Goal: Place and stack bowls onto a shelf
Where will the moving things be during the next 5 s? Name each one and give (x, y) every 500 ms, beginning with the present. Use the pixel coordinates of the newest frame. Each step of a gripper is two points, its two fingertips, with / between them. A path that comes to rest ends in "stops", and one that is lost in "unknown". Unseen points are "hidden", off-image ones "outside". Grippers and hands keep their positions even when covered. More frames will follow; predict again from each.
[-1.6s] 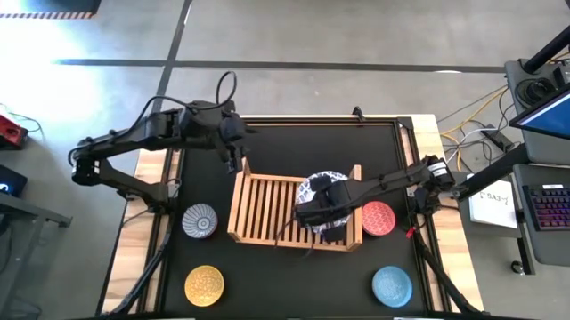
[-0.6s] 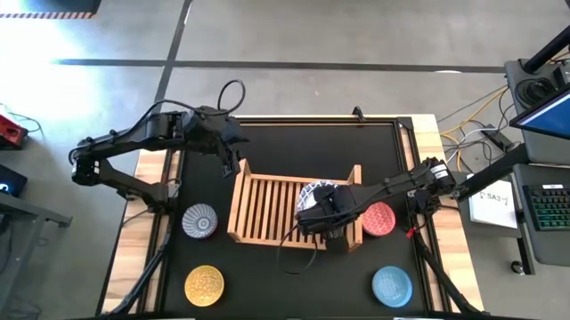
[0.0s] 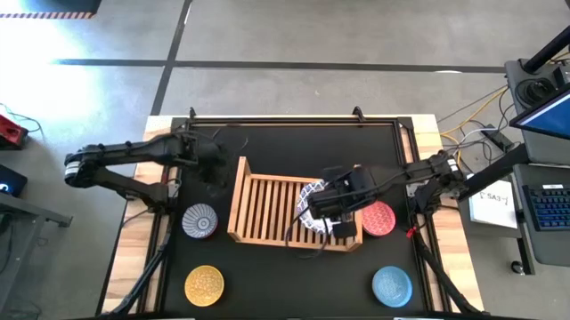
gray striped bowl: (199, 221) (199, 221) (199, 221) (202, 215) (207, 199) (212, 183) (224, 170) (241, 159) (252, 170) (260, 187) (269, 204)
left gripper: (223, 174)/(216, 190) (216, 188)/(210, 203) (210, 202)/(203, 215) (207, 206)/(199, 217) (207, 196)/(202, 204) (207, 186)/(204, 191) (217, 175)/(214, 179) (234, 165)/(230, 168) (245, 174)/(241, 178) (254, 189)/(251, 192) (264, 204)/(260, 206)

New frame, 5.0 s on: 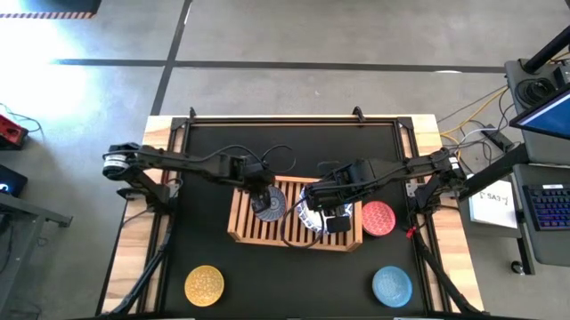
left gripper: (264, 204)/(260, 206) (263, 204)/(260, 207) (263, 204)/(259, 207) (262, 205)/(259, 208) (263, 207)/(259, 210) (266, 206)/(263, 208) (270, 200)/(266, 202) (272, 197)/(266, 202) (272, 188)/(266, 198) (271, 176)/(269, 188) (270, 169)/(269, 181)
right gripper: (324, 188)/(319, 166) (324, 188)/(318, 166) (324, 188)/(318, 166) (323, 188)/(317, 166) (323, 188)/(317, 166) (323, 188)/(317, 166) (323, 188)/(317, 166) (323, 188)/(317, 166) (335, 185)/(328, 164) (354, 180)/(347, 161) (375, 193)/(368, 174)

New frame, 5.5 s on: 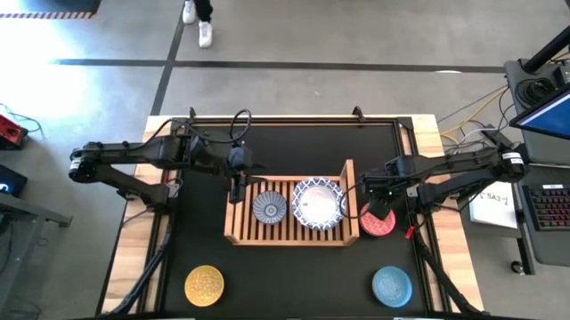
red patterned bowl: (377, 219) (377, 219) (377, 219) (377, 219) (377, 212) (377, 205) (368, 164) (347, 128) (306, 117) (283, 110) (273, 106)
left gripper: (266, 166)/(266, 180) (260, 165)/(261, 180) (256, 166)/(257, 180) (256, 166)/(256, 180) (255, 166)/(255, 180) (255, 166)/(255, 180) (255, 165)/(255, 180) (258, 146)/(256, 163) (248, 130)/(261, 148) (250, 120)/(265, 129) (259, 100)/(268, 114)
right gripper: (375, 204)/(370, 188) (374, 211)/(369, 195) (372, 212)/(368, 199) (371, 210)/(369, 204) (371, 203)/(369, 198) (371, 196)/(369, 191) (376, 156)/(377, 150) (363, 124)/(365, 118) (325, 112)/(326, 105) (301, 105)/(300, 99) (292, 100)/(291, 94)

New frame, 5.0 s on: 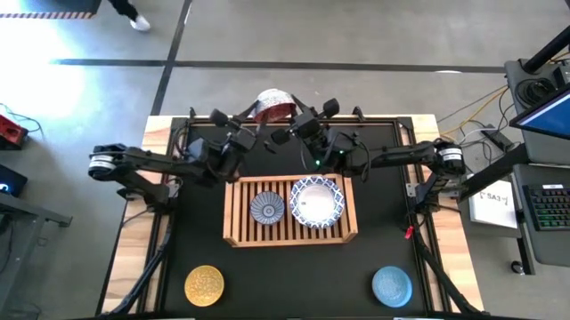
red patterned bowl: (273, 106) (276, 107) (281, 117) (286, 130) (289, 153) (286, 185) (269, 207) (268, 203) (267, 206) stops
left gripper: (259, 100)/(268, 114) (261, 101)/(266, 112) (266, 108)/(269, 116) (273, 116)/(273, 121) (278, 142)/(276, 147) (277, 177)/(274, 182) (263, 200)/(260, 203) (262, 199)/(258, 203) stops
right gripper: (292, 100)/(291, 94) (294, 101)/(293, 95) (296, 117)/(297, 106) (298, 136)/(303, 120) (305, 152)/(307, 131) (310, 166)/(306, 143) (312, 167)/(307, 145) (313, 168)/(308, 146) (313, 168)/(308, 146) (315, 169)/(311, 147) (319, 171)/(314, 150)

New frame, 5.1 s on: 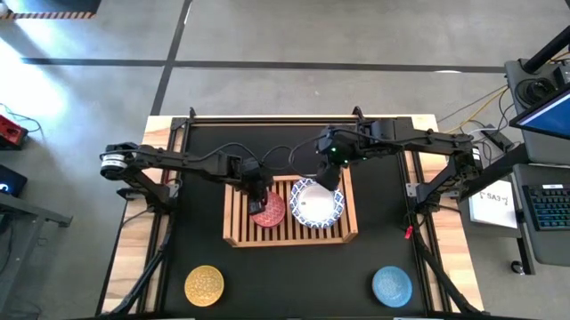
light blue and orange bowl: (392, 286) (392, 286) (392, 286) hidden hidden (390, 287) (387, 288) (375, 287) (332, 276) (303, 264) (286, 252)
left gripper: (265, 201)/(256, 207) (270, 181)/(264, 195) (273, 175)/(272, 188) (277, 177)/(275, 189) (277, 185)/(275, 196) (274, 195)/(272, 205) (272, 202)/(270, 212) (270, 210)/(267, 221) (265, 226)/(259, 239) (267, 235)/(259, 247) (271, 239)/(263, 247)
right gripper: (320, 172)/(315, 150) (329, 187)/(323, 165) (347, 232)/(342, 212) (358, 273)/(350, 254) (372, 290)/(363, 273) (382, 289)/(374, 275) (380, 284)/(375, 275) (373, 278)/(370, 272) (340, 267)/(338, 261) (315, 255)/(316, 249) (300, 244)/(303, 239)

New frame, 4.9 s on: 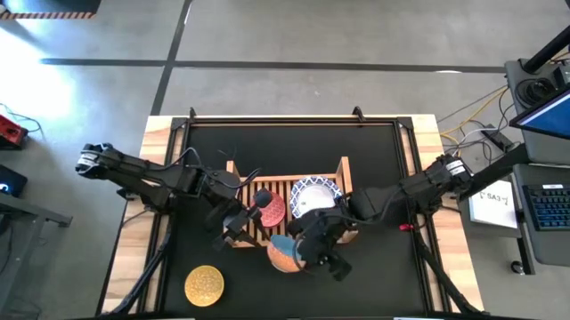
light blue and orange bowl: (287, 253) (284, 249) (285, 243) (286, 236) (287, 234) (289, 234) (286, 231) (284, 229) (284, 227) (282, 220) (281, 214)
left gripper: (271, 240)/(262, 248) (274, 234)/(267, 245) (277, 232)/(269, 246) (280, 231)/(270, 246) (284, 229)/(275, 244) (285, 229)/(278, 244) (282, 229)/(276, 243) (279, 228)/(275, 241) (276, 227)/(273, 236) (273, 223)/(270, 229) (271, 220)/(269, 225)
right gripper: (300, 244)/(303, 239) (298, 242)/(302, 238) (299, 237)/(303, 235) (300, 232)/(305, 231) (301, 231)/(305, 231) (302, 230)/(306, 231) (300, 228)/(304, 235) (298, 225)/(302, 240) (297, 223)/(302, 240) (296, 215)/(299, 232) (295, 207)/(296, 223)

